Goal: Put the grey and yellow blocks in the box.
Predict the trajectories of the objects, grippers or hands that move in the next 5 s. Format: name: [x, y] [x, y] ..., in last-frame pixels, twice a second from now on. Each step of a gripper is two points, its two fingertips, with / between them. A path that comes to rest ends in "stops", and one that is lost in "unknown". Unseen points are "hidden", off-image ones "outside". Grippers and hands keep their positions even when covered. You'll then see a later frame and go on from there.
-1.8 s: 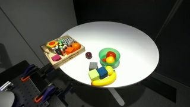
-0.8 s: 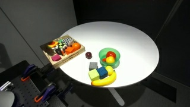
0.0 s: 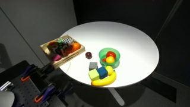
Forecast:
gripper: outside [49, 2]/outside [55, 5]/[47, 1] [55, 5]/[47, 2] [61, 15]/[53, 9] [73, 29]/[64, 22] [85, 37]/[75, 30] [89, 45]/[80, 38] [89, 46]/[80, 39] [89, 47]/[80, 39] [90, 50]/[82, 42]

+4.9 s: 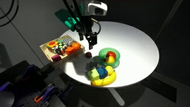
gripper: [90, 49]/[82, 41] [90, 55]/[83, 46] [90, 58]/[83, 49] [91, 59]/[87, 50] [91, 62]/[88, 53] [90, 64]/[87, 55] [87, 67]/[86, 58] [86, 69]/[85, 59] [86, 70]/[85, 61] stops

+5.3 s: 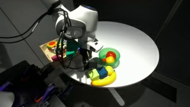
grey block: [93, 66] [93, 66] [93, 66] [93, 66] [93, 66] [93, 66] [94, 66] [93, 65] [89, 60] [84, 55] [80, 51]
gripper: [85, 71]/[84, 61] [86, 70]/[84, 61] [87, 71]/[85, 62] [89, 70]/[87, 61] [91, 70]/[89, 61] [92, 70]/[90, 61] [93, 69]/[92, 63] [93, 68]/[91, 62] [88, 62]/[87, 57] [83, 54]/[81, 50] [79, 50]/[76, 46]

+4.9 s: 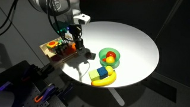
grey block: [81, 51] [76, 50] [72, 49] [72, 49] stops
gripper: [80, 51]/[78, 47] [75, 49]/[72, 46] [72, 49]/[69, 47] [72, 49]/[68, 47] [73, 48]/[66, 45] [73, 47]/[67, 44] [75, 45]/[69, 41] [77, 46]/[72, 41] [80, 51]/[75, 45] [87, 60]/[79, 53] [88, 63]/[79, 56]

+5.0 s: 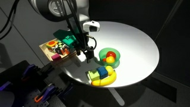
yellow block: [94, 75] [94, 75] [94, 75] [94, 75] [94, 75] [94, 75] [94, 75] [94, 75] [92, 71] [88, 65] [81, 59]
gripper: [88, 63]/[79, 56] [88, 64]/[80, 57] [90, 70]/[83, 60] [94, 73]/[88, 64] [96, 76]/[90, 66] [96, 79]/[90, 69] [96, 80]/[91, 70] [95, 78]/[92, 73] [93, 73]/[89, 68] [89, 66]/[86, 62] [83, 61]/[79, 57]

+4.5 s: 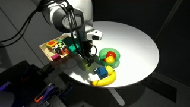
yellow block: [87, 64] [80, 59] [71, 56] [63, 54] [58, 54] [55, 54] [55, 55] [56, 54] [58, 54] stops
gripper: [89, 66]/[85, 62] [83, 60]/[78, 57] [73, 57]/[69, 55] [65, 55]/[60, 53] [59, 54]/[54, 53] [56, 55]/[50, 53] [58, 56]/[52, 55] [59, 55]/[54, 55] [61, 54]/[54, 54] [63, 53]/[53, 52] [64, 51]/[54, 50]

